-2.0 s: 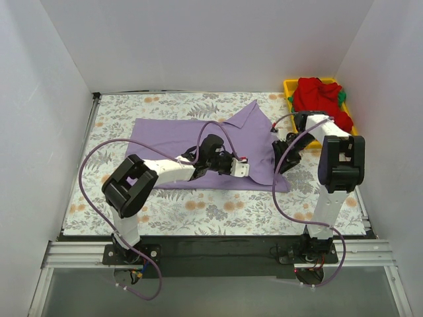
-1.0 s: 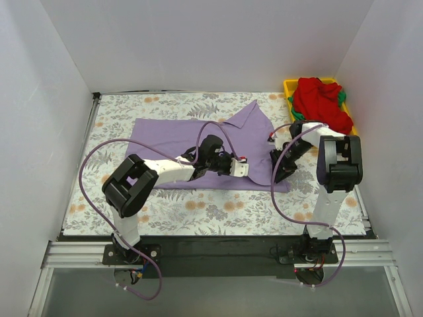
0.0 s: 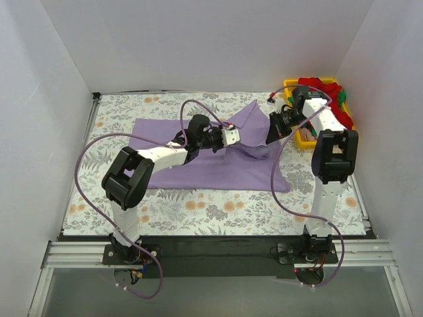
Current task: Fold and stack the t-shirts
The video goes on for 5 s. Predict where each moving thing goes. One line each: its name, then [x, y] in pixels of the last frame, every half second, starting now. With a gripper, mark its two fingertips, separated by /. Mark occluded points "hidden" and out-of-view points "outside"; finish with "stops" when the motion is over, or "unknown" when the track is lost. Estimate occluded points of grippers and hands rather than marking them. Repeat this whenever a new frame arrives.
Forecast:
purple t-shirt: [208, 153] [208, 153] [208, 153] [208, 153] [204, 161] stops
robot's left gripper: [234, 139]/[234, 141] [227, 138]/[229, 144] [184, 133]/[189, 137] [142, 170]/[148, 172] [138, 183]/[145, 185] [125, 127]/[135, 127] [126, 128]/[135, 127] [126, 129]/[135, 127] [125, 130]/[134, 129] stops
robot's right gripper: [266, 143]/[266, 143] [263, 142]/[266, 141] [265, 153]/[269, 152] [269, 172]/[273, 169] [266, 186]/[270, 183] [259, 121]/[263, 118] [256, 124]/[264, 119] [254, 120]/[260, 116] [251, 116]/[255, 113] [252, 115]/[252, 115] [254, 117]/[254, 117]

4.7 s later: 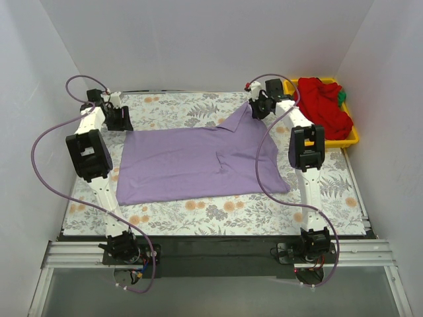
purple t-shirt: [203, 160] [203, 160] [203, 160] [202, 160] [201, 160] [200, 162] [199, 167] [199, 173] stops
robot's left gripper: [124, 130]/[133, 129] [128, 130]/[133, 131] [132, 130]/[133, 130] [131, 127]/[132, 127] [125, 123]/[126, 124] [120, 123]/[121, 124] [118, 133]/[120, 134] [118, 144]/[119, 145] [121, 160]/[122, 161] [122, 168]/[122, 170] [122, 172]/[124, 177]
robot's right gripper: [254, 116]/[254, 116] [254, 117]/[254, 117] [256, 115]/[256, 115] [257, 111]/[257, 111] [261, 113]/[261, 113] [265, 118]/[265, 118] [269, 134]/[269, 134] [270, 158]/[270, 158] [270, 169]/[270, 169] [270, 173]/[270, 173] [271, 176]/[272, 175]

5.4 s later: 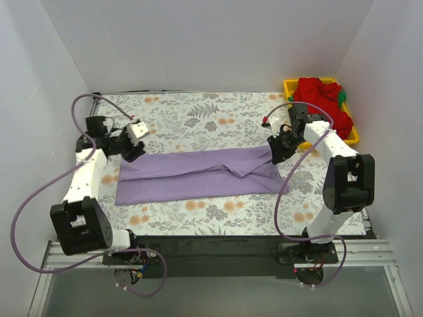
robot's left gripper: [142, 143]/[147, 152] [224, 167]/[228, 180] [241, 163]/[246, 176] [245, 162]/[249, 174] [245, 168]/[247, 172] [244, 166]/[246, 170] [243, 161]/[245, 165] [241, 159]/[241, 161] [240, 154]/[240, 156] stops
robot's right gripper: [273, 163]/[274, 162] [269, 160]/[273, 158] [272, 155]/[278, 153] [274, 152]/[279, 149] [275, 149]/[281, 145] [275, 151]/[281, 146] [273, 151]/[281, 144] [273, 151]/[280, 144] [270, 152]/[274, 144] [266, 155]/[270, 147] [266, 152]/[266, 152]

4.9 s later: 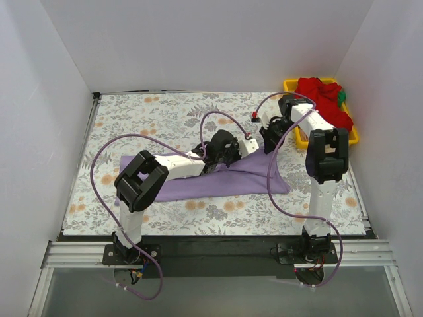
robot's left gripper: [239, 153]/[240, 154] [234, 153]/[236, 155] [231, 154]/[232, 156] [231, 154]/[231, 155] [227, 166]/[228, 167] [227, 187]/[227, 189] [225, 190]/[226, 192] [225, 171]/[226, 172] [219, 164]/[221, 169] [195, 145]/[202, 151] [178, 145]/[186, 148]
robot's right gripper: [266, 152]/[266, 152] [266, 153]/[266, 153] [266, 152]/[266, 152] [267, 150]/[267, 150] [266, 169]/[266, 169] [269, 186]/[269, 186] [268, 193]/[268, 193] [266, 173]/[266, 173] [266, 160]/[269, 157] [266, 173]/[267, 170] [268, 175]/[269, 173]

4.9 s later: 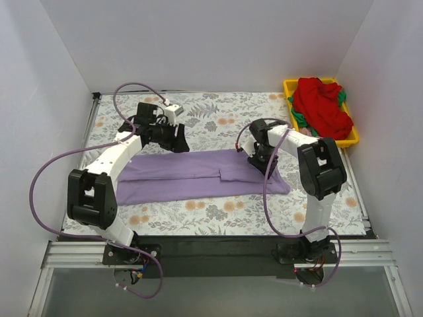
purple t-shirt: [199, 175] [193, 163] [194, 157] [200, 158] [212, 168] [223, 177] [222, 176] [222, 168] [222, 166] [222, 165] [224, 156]
robot's left gripper: [181, 146]/[189, 149] [167, 144]/[175, 146] [171, 159]/[176, 162] [180, 171]/[184, 175] [215, 192]/[219, 197] [216, 153]/[221, 156] [195, 139]/[201, 139] [191, 135]/[197, 135] [204, 133]/[211, 133] [202, 135]/[207, 134] [203, 126]/[208, 125]
robot's right gripper: [267, 177]/[269, 175] [251, 120]/[252, 118] [254, 94]/[261, 83] [257, 106]/[267, 94] [269, 124]/[278, 116] [253, 137]/[255, 135] [243, 139]/[244, 138] [235, 125]/[237, 123] [239, 117]/[240, 116] [240, 133]/[240, 133] [240, 122]/[240, 122]

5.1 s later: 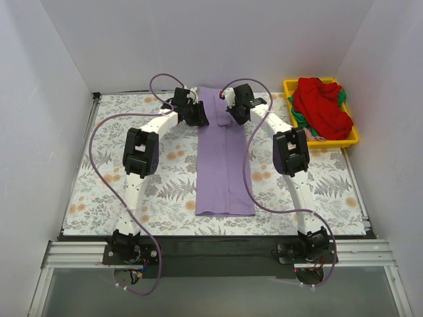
purple t-shirt: [224, 153] [224, 153] [224, 153] [224, 153] [224, 153] [224, 153] [223, 154] [222, 154] [221, 153] [221, 146] [221, 138]
robot's left gripper: [203, 125]/[208, 124] [196, 115]/[212, 116] [196, 138]/[206, 157] [201, 206]/[202, 223] [204, 202]/[204, 217] [204, 207]/[204, 216] [205, 211]/[205, 213] [205, 217]/[205, 219] [205, 195]/[205, 197] [205, 158]/[205, 159] [205, 141]/[206, 143]
robot's right gripper: [240, 121]/[240, 121] [234, 109]/[248, 95] [245, 147]/[254, 123] [254, 215]/[251, 200] [252, 215]/[249, 205] [250, 217]/[246, 207] [247, 214]/[246, 212] [244, 218]/[244, 218] [240, 195]/[240, 195] [238, 161]/[238, 161] [237, 140]/[237, 140]

